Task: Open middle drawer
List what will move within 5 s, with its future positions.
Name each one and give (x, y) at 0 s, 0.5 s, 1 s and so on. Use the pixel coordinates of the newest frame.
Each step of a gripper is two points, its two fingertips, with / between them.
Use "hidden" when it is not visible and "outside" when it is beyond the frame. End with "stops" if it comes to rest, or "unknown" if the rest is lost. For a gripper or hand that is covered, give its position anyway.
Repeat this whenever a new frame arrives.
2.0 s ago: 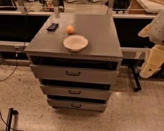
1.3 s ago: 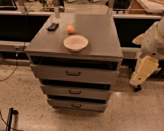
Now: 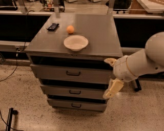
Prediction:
robot gripper: (105, 60)/(104, 97) (99, 61)/(99, 98) (98, 63)/(97, 99) (95, 71)/(95, 103) (95, 74)/(96, 105) (93, 77)/(96, 107) (89, 81)/(94, 110) (88, 85)/(93, 114) (89, 88)/(93, 117) (90, 88)/(93, 115) (92, 89)/(95, 114)

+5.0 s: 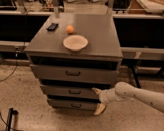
gray drawer with black handle: (76, 90) (76, 90) (76, 90) (76, 90) (76, 90) (75, 91) (75, 92) stops
robot gripper: (92, 89)/(95, 114) (94, 86)/(96, 111) (95, 86)/(98, 109) (97, 87)/(99, 108) (99, 88)/(100, 107) (98, 90)/(99, 106) (97, 93)/(97, 105) (96, 93)/(97, 106) (97, 88)/(99, 112) (96, 90)/(98, 110) (96, 92)/(96, 109)

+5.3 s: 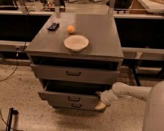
robot gripper: (96, 93)/(95, 108) (95, 97)/(95, 110) (95, 95)/(96, 113) (95, 92)/(98, 116) (92, 89)/(96, 114) (89, 87)/(93, 109) (88, 91)/(90, 102) (88, 95)/(89, 99) (88, 96)/(88, 97) stops

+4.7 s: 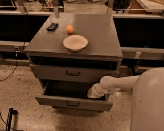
gray drawer with black handle: (74, 96) (74, 96) (74, 96) (74, 97) (74, 97) (74, 97) (73, 99) stops
robot gripper: (88, 95)/(88, 97) (88, 97)/(89, 98) (89, 97)/(89, 98) (89, 97)/(89, 98) (88, 97)/(89, 99) (86, 100)/(87, 101) (85, 103)/(85, 105) (83, 103)/(83, 105) (80, 100)/(81, 101) (80, 101)/(80, 102) (77, 104)/(77, 105)

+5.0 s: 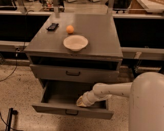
gray drawer with black handle: (73, 100) (73, 100) (73, 101) (73, 101) (73, 101) (73, 101) (73, 101) (72, 102) (71, 105) stops
robot gripper: (77, 104)/(77, 105) (76, 104)/(77, 105) (76, 103)/(76, 105) (76, 103)/(77, 104) (77, 102)/(78, 104) (76, 104)/(77, 105) (76, 105)/(76, 106) (76, 109)/(77, 110) (76, 114)/(77, 115) (77, 112)/(78, 114) (78, 107)/(78, 109)

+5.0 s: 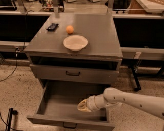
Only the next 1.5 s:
robot gripper: (78, 107)/(78, 109) (77, 107)/(78, 109) (77, 105)/(77, 112) (77, 103)/(77, 114)

